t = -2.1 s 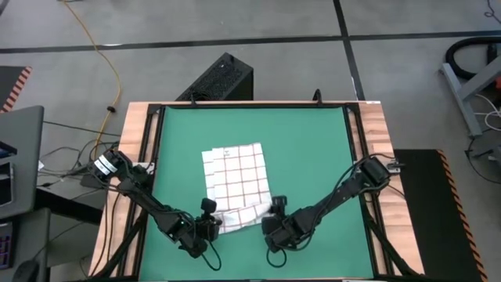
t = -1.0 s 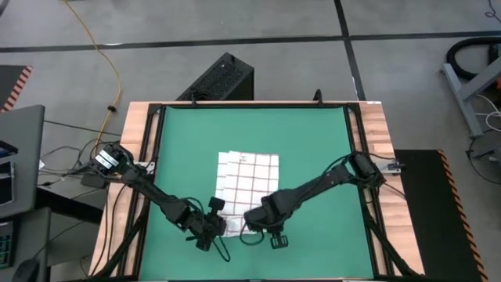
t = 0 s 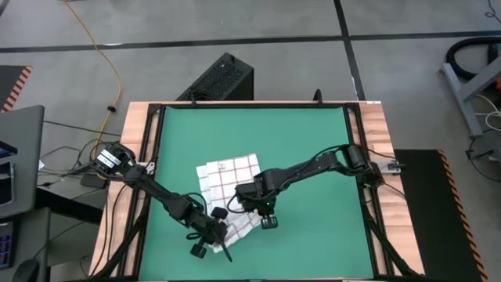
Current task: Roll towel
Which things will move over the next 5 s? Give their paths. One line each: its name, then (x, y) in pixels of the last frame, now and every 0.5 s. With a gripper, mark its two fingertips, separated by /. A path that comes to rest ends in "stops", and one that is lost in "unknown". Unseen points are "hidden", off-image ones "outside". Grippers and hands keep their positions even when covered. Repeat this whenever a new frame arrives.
robot's left gripper: (217, 242)/(217, 242) (217, 236)/(217, 236) (208, 247)/(208, 247) (209, 247)/(205, 254) (218, 244)/(214, 253) (219, 234)/(218, 241) (215, 224)/(215, 225) (212, 217)/(212, 218) (212, 217)/(212, 218) (212, 218)/(212, 219) (206, 220)/(206, 223)
robot's right gripper: (263, 214)/(263, 213) (262, 216)/(262, 215) (261, 216)/(261, 215) (261, 216)/(261, 215) (262, 216)/(261, 216) (261, 217)/(261, 216) (261, 217)/(261, 216) (262, 217)/(261, 213) (260, 215)/(258, 209) (238, 219)/(237, 213) (239, 217)/(238, 212)

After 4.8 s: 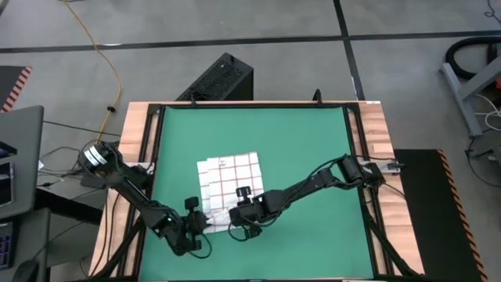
robot's left gripper: (210, 220)/(210, 223) (204, 220)/(204, 221) (197, 218)/(197, 219) (191, 213)/(192, 223) (201, 224)/(201, 224) (206, 212)/(206, 212) stops
robot's right gripper: (240, 216)/(239, 211) (237, 216)/(236, 212) (234, 214)/(234, 209) (236, 214)/(235, 209) (236, 214)/(235, 209) (236, 214)/(235, 209) (248, 217)/(247, 212) (254, 237)/(250, 222) (254, 220)/(251, 206) (259, 218)/(256, 204) (251, 225)/(248, 210)

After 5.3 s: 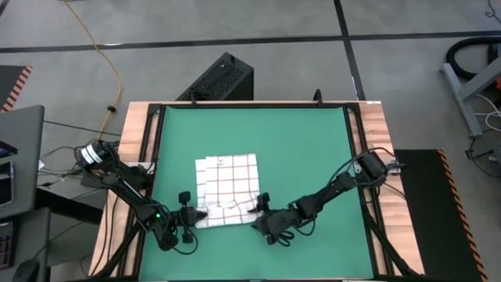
white checkered towel: (228, 190) (228, 191) (226, 192) (229, 197) (225, 199) (217, 199) stops
robot's left gripper: (205, 213)/(205, 213) (205, 214)/(205, 214) (206, 216)/(206, 216) (205, 225)/(205, 225) (206, 232)/(206, 232) (208, 237)/(208, 237) (214, 240)/(214, 240) (215, 223)/(215, 223) (219, 225)/(219, 225) stops
robot's right gripper: (251, 227)/(248, 212) (255, 217)/(254, 205) (255, 212)/(255, 210) (258, 224)/(257, 223) (255, 211)/(256, 210) (249, 199)/(249, 198) (245, 193)/(245, 192) (246, 198)/(247, 196) (243, 194)/(243, 193) (240, 189)/(241, 187) (244, 189)/(244, 188)

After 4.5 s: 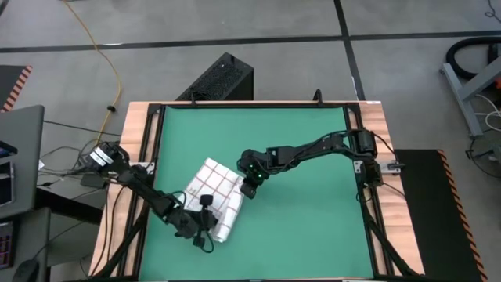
white checkered towel: (213, 200) (214, 199) (215, 199) (216, 199) (215, 198) (215, 196) (218, 193) (220, 190) stops
robot's left gripper: (222, 223)/(222, 223) (221, 226)/(221, 226) (216, 228)/(216, 228) (210, 192)/(210, 192) (215, 181)/(215, 181) (223, 183)/(223, 183) (226, 179)/(226, 179) (218, 190)/(218, 190) (222, 218)/(222, 218) (216, 206)/(216, 206) (209, 202)/(209, 202)
robot's right gripper: (240, 189)/(241, 187) (244, 189)/(244, 188) (244, 190)/(245, 188) (244, 194)/(245, 193) (244, 197)/(245, 195) (244, 203)/(244, 201) (247, 202)/(248, 201) (251, 202)/(252, 201) stops

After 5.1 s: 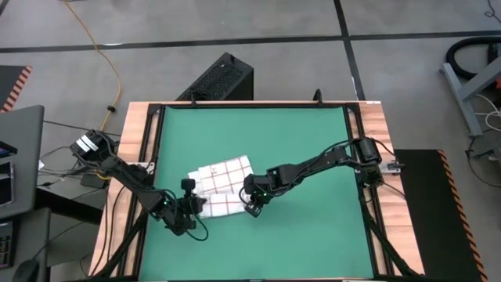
robot's left gripper: (207, 201)/(207, 201) (207, 203)/(207, 203) (205, 202)/(205, 202) (205, 203)/(205, 203) (202, 204)/(202, 204) (200, 204)/(200, 204) (199, 204)/(199, 204) (199, 203)/(199, 203) (200, 201)/(200, 201) (197, 193)/(197, 193) (202, 193)/(202, 193)
robot's right gripper: (251, 204)/(253, 202) (246, 200)/(247, 198) (253, 204)/(255, 196) (249, 204)/(249, 192) (259, 214)/(254, 203) (255, 204)/(251, 193) (255, 204)/(249, 194) (239, 177)/(236, 167) (247, 168)/(247, 165) (260, 176)/(260, 175) (259, 167)/(259, 165)

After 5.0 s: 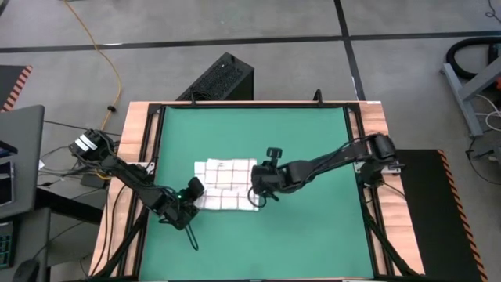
white checkered towel: (226, 185) (226, 185) (226, 185) (226, 186) (226, 194) (226, 203) (226, 207) (223, 206) stops
robot's left gripper: (202, 193)/(202, 193) (202, 195)/(202, 195) (200, 194)/(200, 194) (200, 194)/(200, 194) (203, 196)/(203, 196) (206, 215)/(206, 215) (203, 222)/(203, 222) (204, 224)/(204, 224) (201, 223)/(201, 223) (198, 236)/(198, 236) (215, 214)/(215, 214)
robot's right gripper: (259, 167)/(259, 165) (248, 206)/(246, 195) (251, 208)/(248, 195) (256, 202)/(256, 190) (255, 199)/(255, 196) (257, 218)/(257, 215) (253, 214)/(254, 212) (251, 203)/(253, 202) stops

